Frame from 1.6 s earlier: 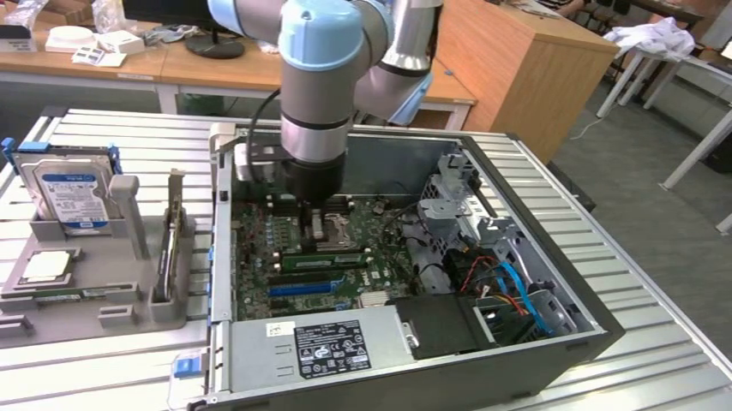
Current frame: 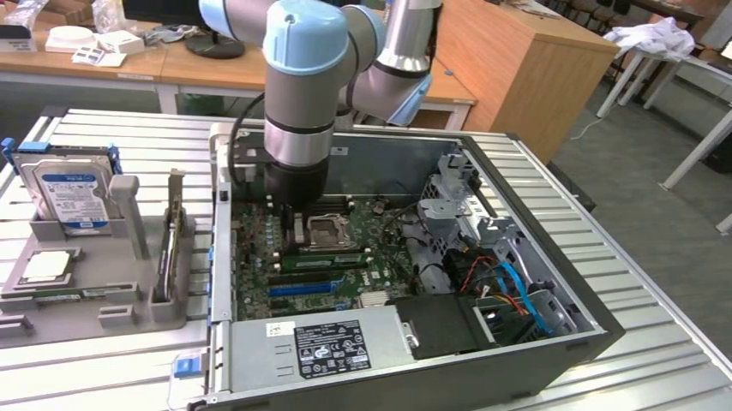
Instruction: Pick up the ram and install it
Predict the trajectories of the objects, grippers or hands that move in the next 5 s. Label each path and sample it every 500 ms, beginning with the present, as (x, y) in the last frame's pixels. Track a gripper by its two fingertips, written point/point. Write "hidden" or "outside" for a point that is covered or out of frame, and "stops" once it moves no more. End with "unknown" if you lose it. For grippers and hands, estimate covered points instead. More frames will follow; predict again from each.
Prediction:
black robot gripper: (291, 255)/(291, 251) (291, 255)/(291, 251) (291, 255)/(291, 251) (291, 255)/(291, 251) (292, 251)/(292, 248) (292, 247)/(292, 244) (295, 242)/(295, 239) (299, 236)/(299, 233) (308, 235)/(308, 231) (319, 234)/(319, 231) (332, 233)/(332, 230)

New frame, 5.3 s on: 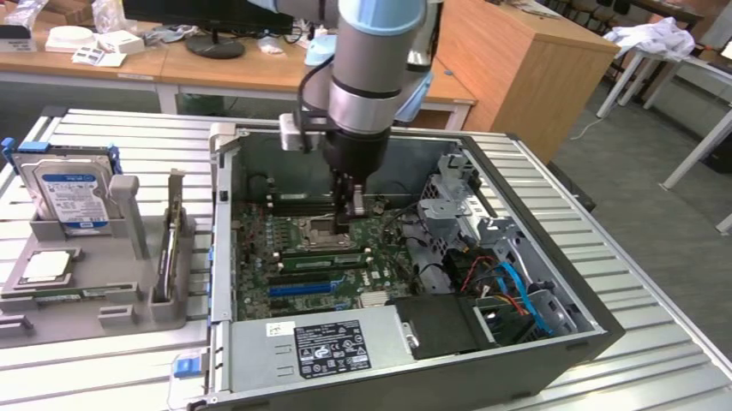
black robot gripper: (340, 233)/(340, 229) (350, 231)/(350, 228) (361, 229)/(361, 226) (365, 227)/(365, 224) (366, 226)/(366, 222) (367, 224)/(367, 221) (368, 222)/(368, 219) (369, 220)/(369, 216) (371, 216)/(370, 212) stops

